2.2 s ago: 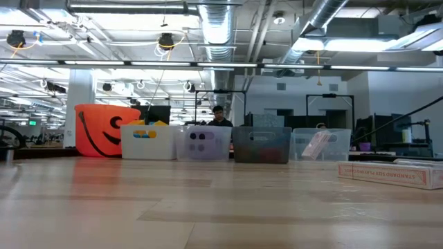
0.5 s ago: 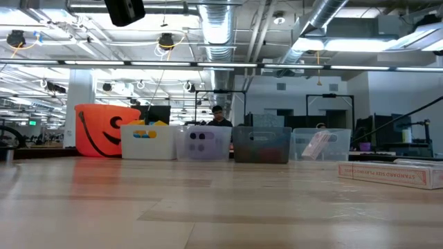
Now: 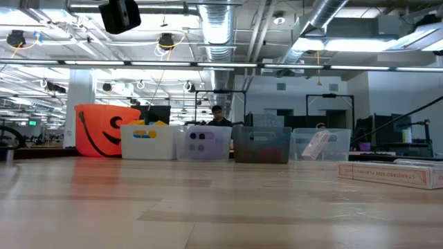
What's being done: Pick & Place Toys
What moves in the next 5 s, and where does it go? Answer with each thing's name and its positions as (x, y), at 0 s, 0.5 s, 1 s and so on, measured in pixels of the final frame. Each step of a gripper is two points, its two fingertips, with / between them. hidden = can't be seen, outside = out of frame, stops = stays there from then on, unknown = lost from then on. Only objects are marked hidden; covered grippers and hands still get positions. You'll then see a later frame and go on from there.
robot's left gripper: outside outside outside (138, 2)/outside (132, 21)/(127, 4) (132, 20)/(127, 5) (49, 60)/(27, 32) outside outside outside outside
robot's right gripper: outside outside outside (196, 15)/(211, 12) (246, 109)/(256, 107) (226, 111)/(246, 120) (171, 7)/(195, 42) outside/(198, 22) outside/(197, 20) outside/(196, 19) outside/(195, 35)

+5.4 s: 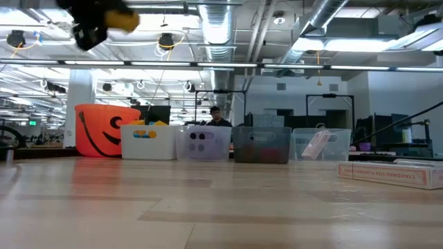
yellow toy block: (123, 20) hidden hidden hidden hidden hidden hidden (251, 121) (262, 136) (273, 150) (277, 156)
robot's left gripper: (129, 28)/(127, 18) outside outside outside outside outside outside (147, 19)/outside (177, 20)/outside (208, 17)/outside outside
robot's right gripper: outside outside outside outside outside (196, 1)/(206, 1) (232, 93)/(241, 91) (239, 113)/(252, 112) (251, 80)/(266, 92) (324, 70)/(352, 89) (354, 139)/(390, 140)

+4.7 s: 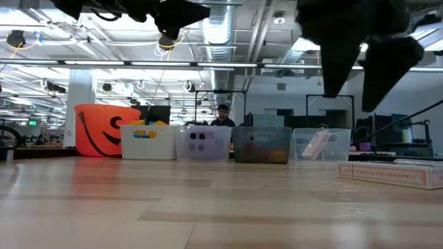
red and white playing card box: (394, 175) (394, 174) (394, 174) (394, 174) (395, 174) (395, 174) (399, 173) (411, 173) (422, 172) (428, 172) (431, 172)
clear plastic package: (422, 167) (422, 167) (422, 167) (422, 167) (422, 167) (422, 167) (423, 167) (428, 167) (436, 167) (440, 167) (441, 167)
robot's left gripper: (208, 10)/outside outside outside outside stops
robot's right gripper: (332, 94)/(366, 109) (358, 158)/(397, 152) (367, 179)/(405, 163) (369, 178)/(411, 162) (361, 172)/(405, 157) (365, 157)/(406, 139) (364, 162)/(404, 144) (370, 173)/(407, 157) (438, 160)/outside (409, 64)/(411, 73) (409, 0)/outside

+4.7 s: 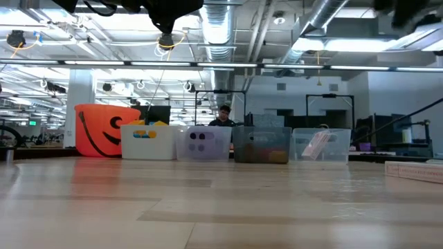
red and white playing card box: (431, 172) (431, 172) (424, 172) (394, 172) (382, 172) (382, 172) (382, 171) (382, 171) (383, 171) (385, 171) (388, 171)
robot's left gripper: (200, 1)/outside (200, 0)/outside (200, 1)/outside (200, 1)/outside (200, 1)/outside (200, 1)/outside (200, 1)/outside (200, 2)/outside (197, 11)/outside stops
robot's right gripper: (384, 15)/(398, 30) (430, 50)/outside outside (385, 151)/(439, 166) (337, 134)/(381, 154) (328, 136)/(370, 153) (340, 146)/(379, 154) (350, 154)/(392, 160) (361, 165)/(405, 163) (359, 157)/(402, 154) (367, 178)/(418, 171)

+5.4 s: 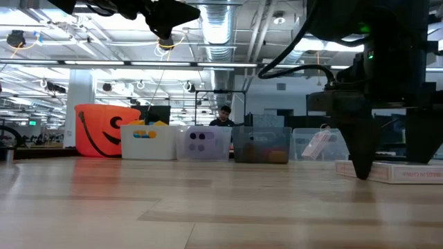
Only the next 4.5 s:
red and white playing card box: (390, 172) (350, 116) (323, 86) (317, 120) (315, 157) stops
robot's left gripper: (197, 12)/outside outside outside (181, 20)/outside (176, 29)/(169, 5) (171, 22)/outside (169, 16)/outside (172, 12)/outside stops
robot's right gripper: (365, 177)/(416, 174) (334, 129)/(371, 125) (307, 91)/(332, 83) (303, 103)/(330, 92) (306, 102)/(336, 95) (367, 75)/(418, 68) outside outside outside outside

